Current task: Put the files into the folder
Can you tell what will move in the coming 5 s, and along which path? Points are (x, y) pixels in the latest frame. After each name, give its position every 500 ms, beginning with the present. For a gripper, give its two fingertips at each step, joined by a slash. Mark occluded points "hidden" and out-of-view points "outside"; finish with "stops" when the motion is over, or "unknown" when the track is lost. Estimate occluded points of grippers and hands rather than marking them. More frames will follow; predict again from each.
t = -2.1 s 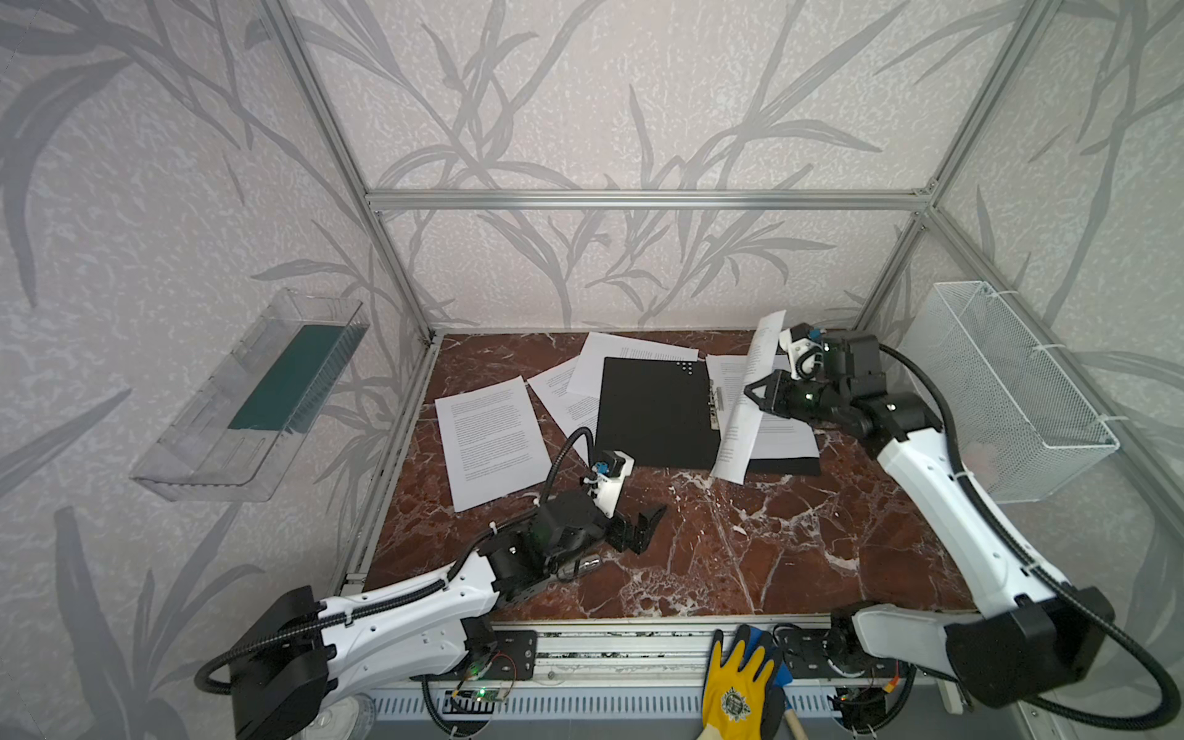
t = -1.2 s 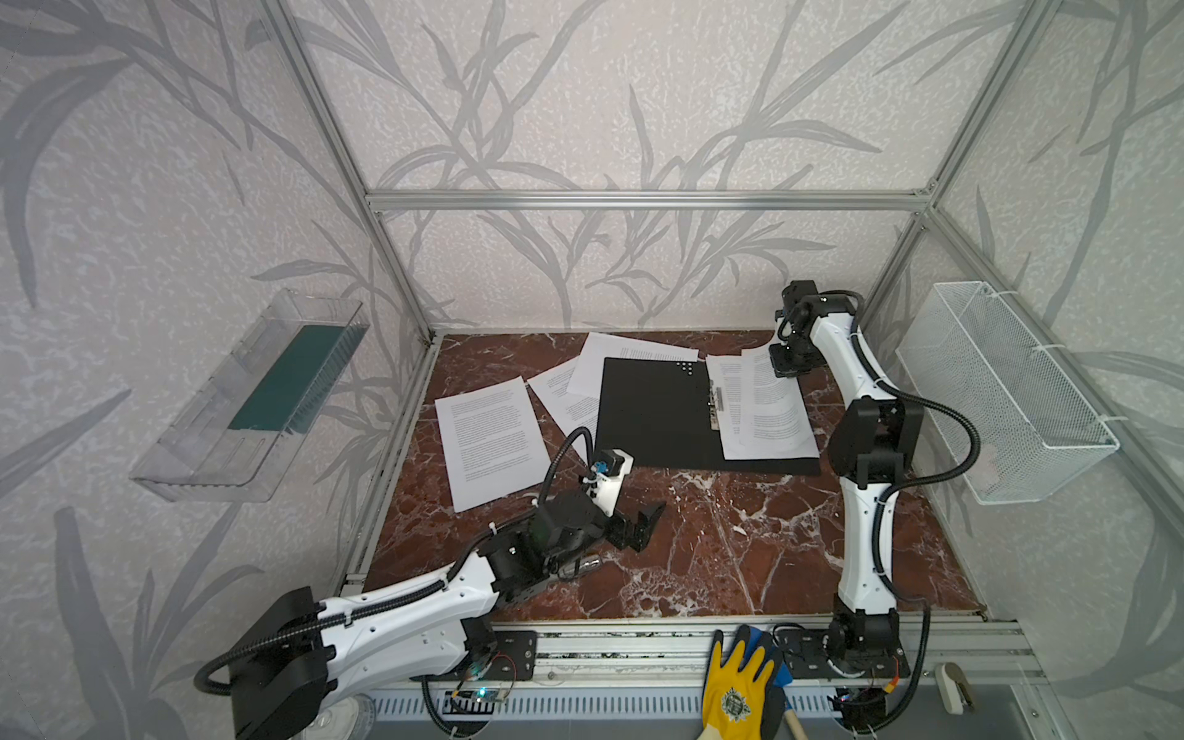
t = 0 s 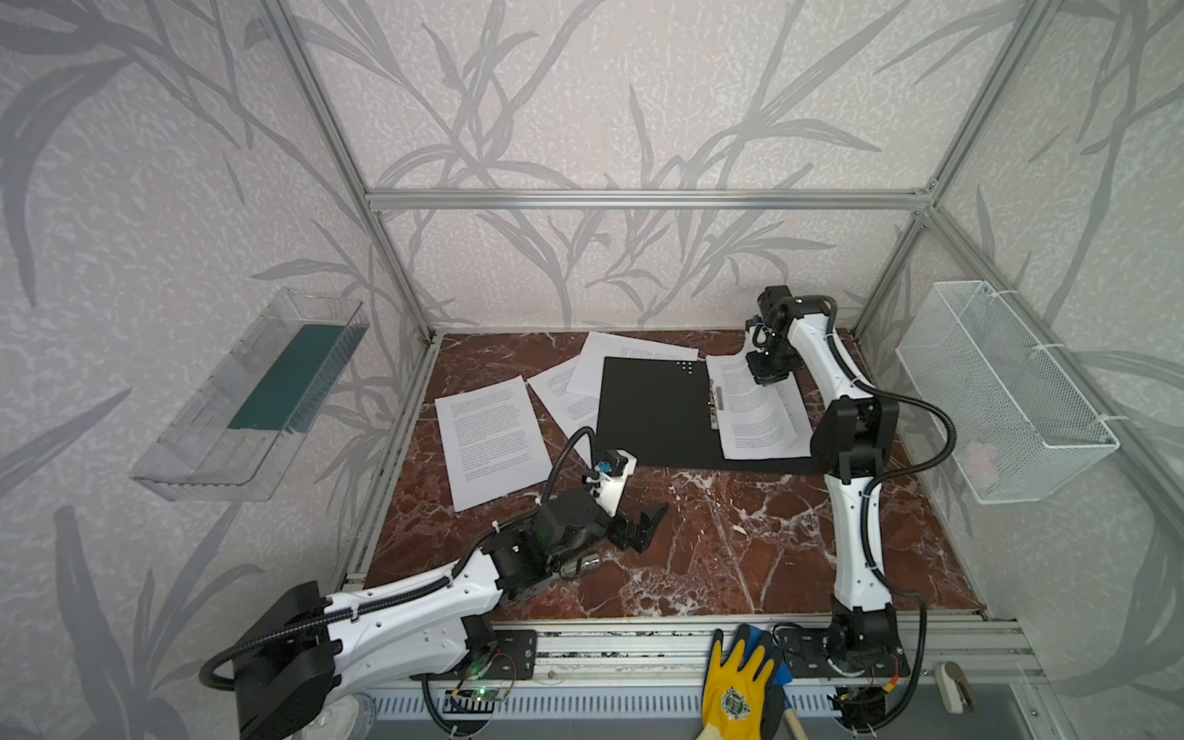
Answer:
black folder: (705, 413) (705, 413) (705, 413) (705, 413) (705, 413) (705, 413) (705, 414) (703, 423) (700, 445) (696, 467) (696, 472)
printed paper sheet: (760, 405) (760, 405) (764, 405) (764, 405) (764, 405) (764, 405) (763, 405) (761, 414) (759, 436) (757, 458) (757, 462)
robot's right gripper: (762, 383)/(762, 383) (759, 384)/(768, 382) (771, 387)/(802, 381) (722, 395)/(750, 392) (713, 404)/(730, 404) (713, 404)/(724, 404) (715, 403)/(719, 403) (713, 413)/(716, 413) (712, 442)/(715, 443) (708, 463)/(712, 464) (699, 451)/(714, 453)

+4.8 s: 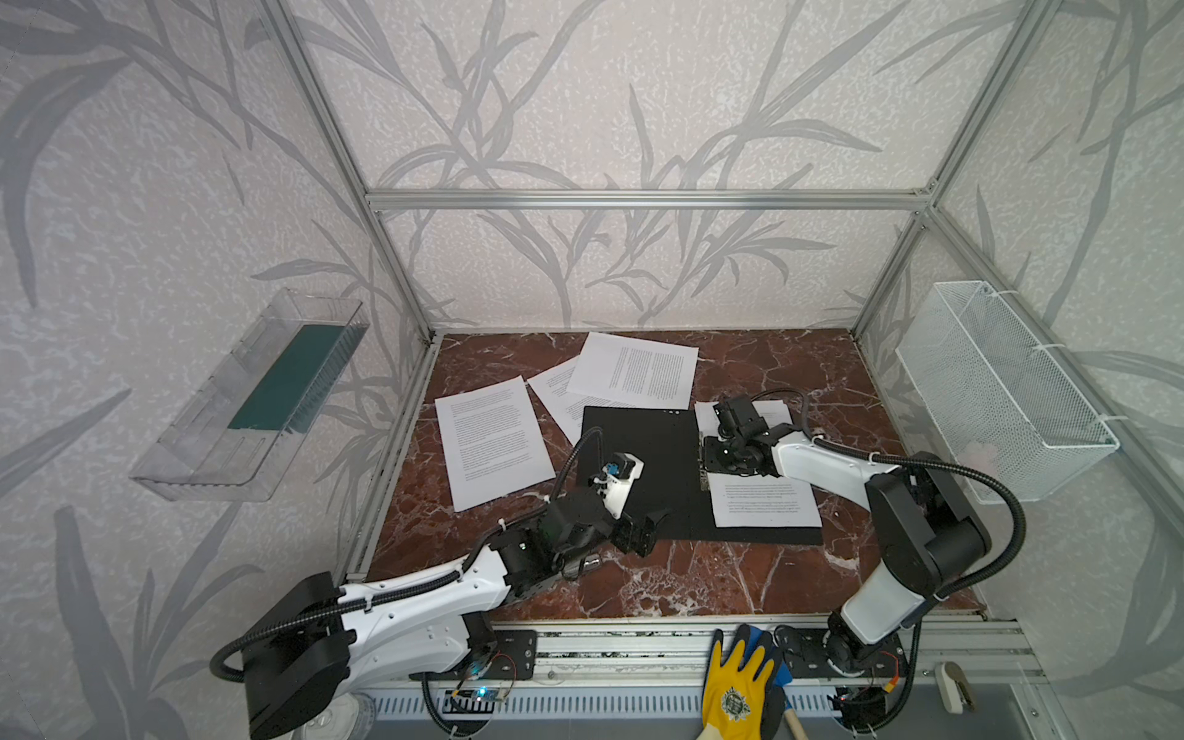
robot's left gripper: (634, 483)/(672, 512) (639, 482)/(678, 510) (656, 499)/(693, 523) (662, 506)/(699, 523) stops
robot's right gripper: (704, 458)/(713, 459) (699, 407)/(723, 410) (711, 379)/(735, 380) (707, 386)/(730, 384) (708, 395)/(731, 393) (712, 402)/(735, 401) (715, 404)/(738, 405) (717, 405)/(745, 407) (785, 423)/(825, 444) (793, 460)/(825, 490) (787, 463)/(817, 494)

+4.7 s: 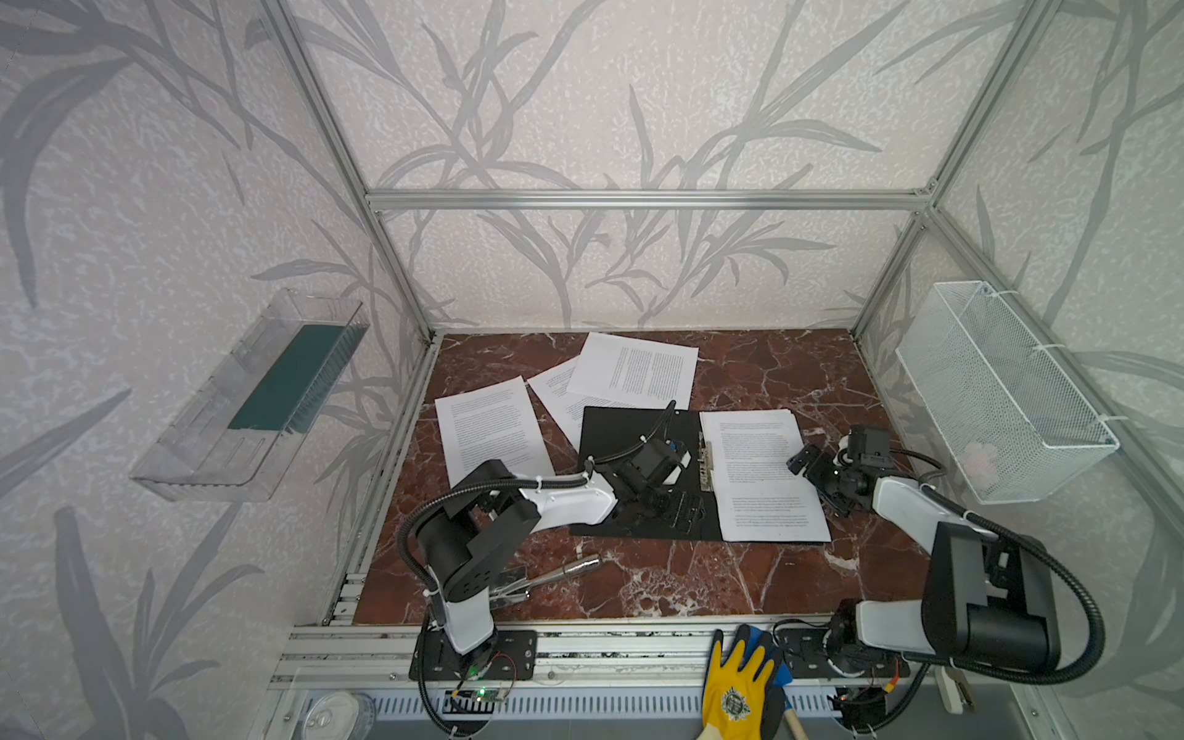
robot's left gripper: (667, 503)/(705, 518) (667, 503)/(705, 518) (667, 503)/(705, 518) (667, 502)/(704, 516) (662, 511)/(699, 525) (564, 447)/(602, 437) (478, 454)/(508, 425) (446, 456)/(475, 431) (442, 454)/(470, 432) (447, 453)/(471, 431) (475, 448)/(491, 427)
robot's right gripper: (790, 462)/(820, 493) (784, 468)/(814, 498) (778, 469)/(810, 498) (774, 474)/(807, 501) (779, 447)/(814, 470) (668, 450)/(701, 448) (632, 507)/(664, 491) (621, 509)/(650, 493) stops

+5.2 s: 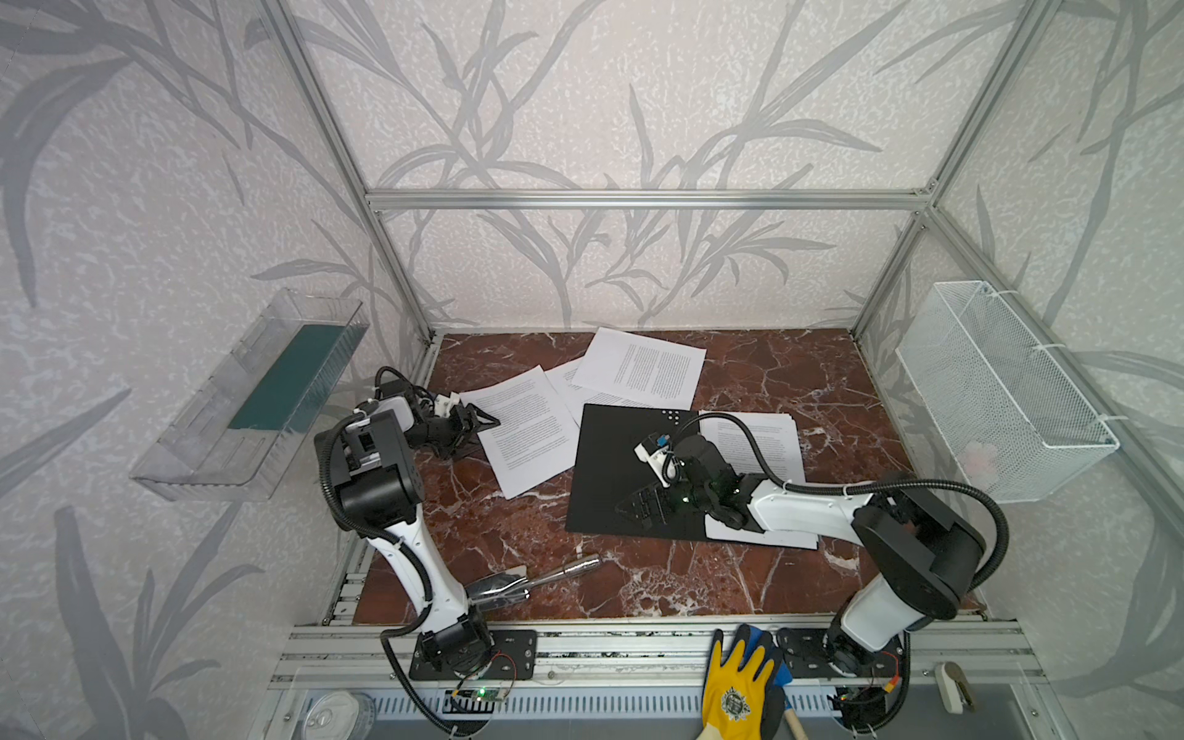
printed paper sheet: (524, 429) (525, 426) (525, 409) (564, 387) (689, 409) (731, 431) (702, 449) (685, 460) stops
robot's left gripper: (486, 441)/(499, 422) (495, 433)/(503, 423) (503, 410)/(503, 410) (555, 374)/(555, 374) (744, 425)/(744, 425) (680, 426)/(680, 426) (648, 445)/(648, 445) (650, 453)/(650, 453) stops
robot's right gripper: (618, 510)/(644, 494) (617, 510)/(644, 495) (627, 503)/(655, 489) (665, 467)/(699, 458) (751, 435)/(793, 447) (769, 438)/(811, 453) (726, 451)/(763, 460) (711, 461)/(743, 471) (702, 460)/(723, 469) (705, 451)/(719, 456) (708, 458)/(715, 460)

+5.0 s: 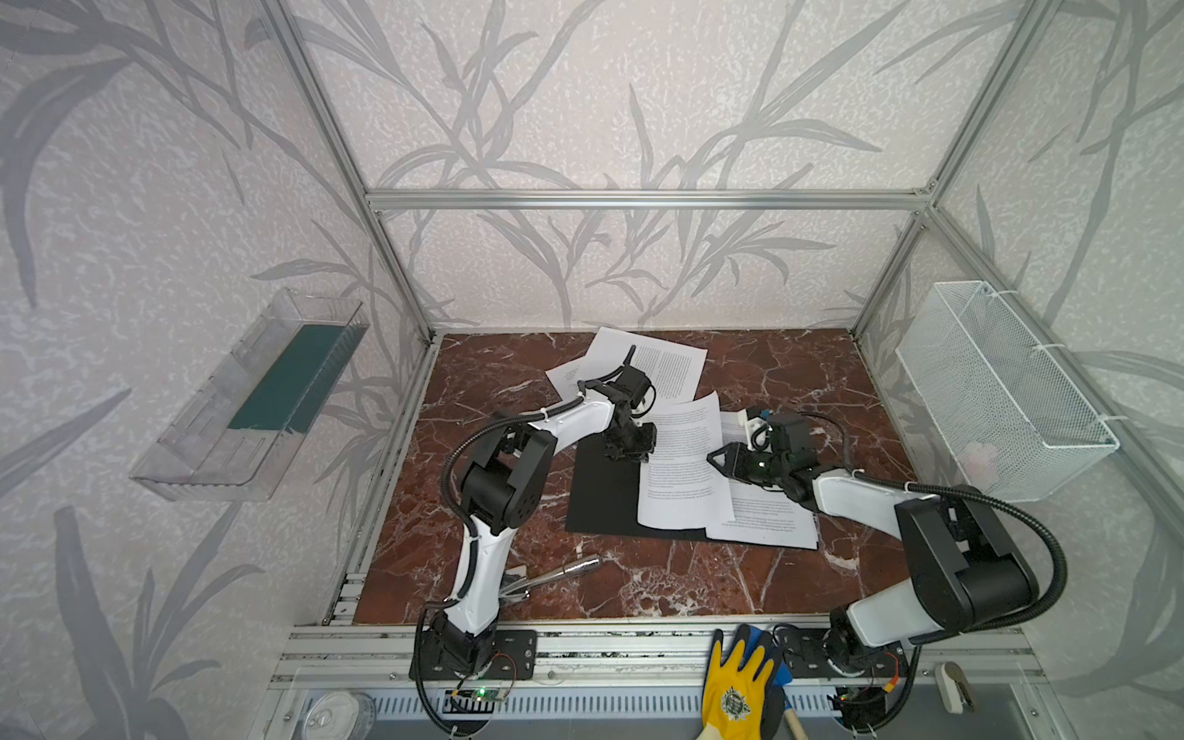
printed paper sheet: (684, 462) (687, 463) (702, 456) (746, 463) (753, 471) stops
robot's left gripper: (651, 460)/(651, 460) (652, 460)/(652, 460) (629, 427)/(669, 428) (633, 400)/(673, 404) (638, 398)/(677, 402) (638, 398)/(677, 402) (639, 400)/(678, 403) (639, 401)/(678, 404) (639, 401)/(678, 404) (639, 401)/(677, 405) (612, 406)/(653, 404)
robot's right gripper: (708, 458)/(715, 460) (712, 460)/(712, 460) (730, 449)/(730, 449) (781, 457)/(781, 457) (786, 460)/(786, 460) (776, 461)/(777, 461) (772, 461)/(772, 461) (768, 462)/(771, 461) (760, 464)/(778, 462) (762, 450)/(808, 450) (730, 455)/(768, 458)

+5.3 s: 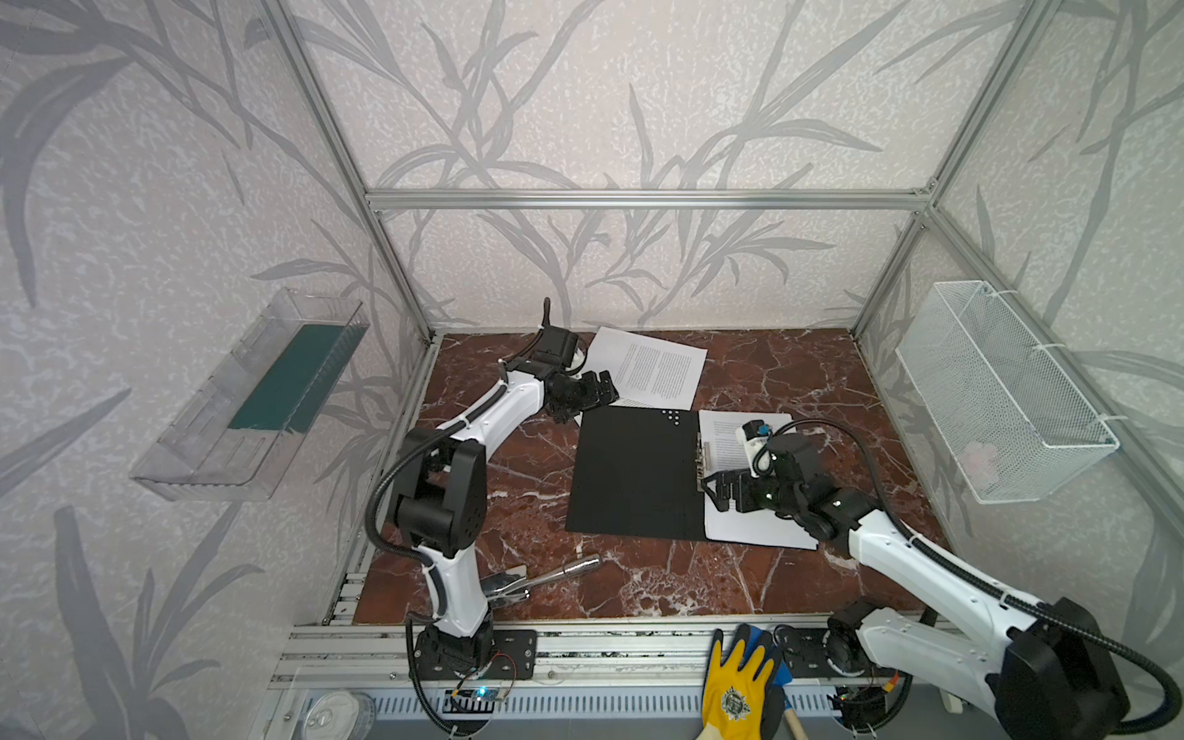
printed paper sheet: (642, 368) (642, 368) (649, 366) (657, 364) (657, 364) (658, 363) (659, 363) (649, 363) (640, 363) (649, 431) (632, 409)
printed paper sheet: (599, 392) (599, 392) (610, 387) (620, 379) stops
robot's left gripper: (585, 409)/(620, 396) (591, 400)/(617, 380) (597, 386)/(616, 361) (604, 369)/(618, 345) (613, 350)/(621, 334) (606, 358)/(611, 349) (602, 366)/(604, 362) (605, 365)/(605, 365) (619, 319)/(619, 319) (623, 398)/(623, 398) (595, 386)/(595, 386)

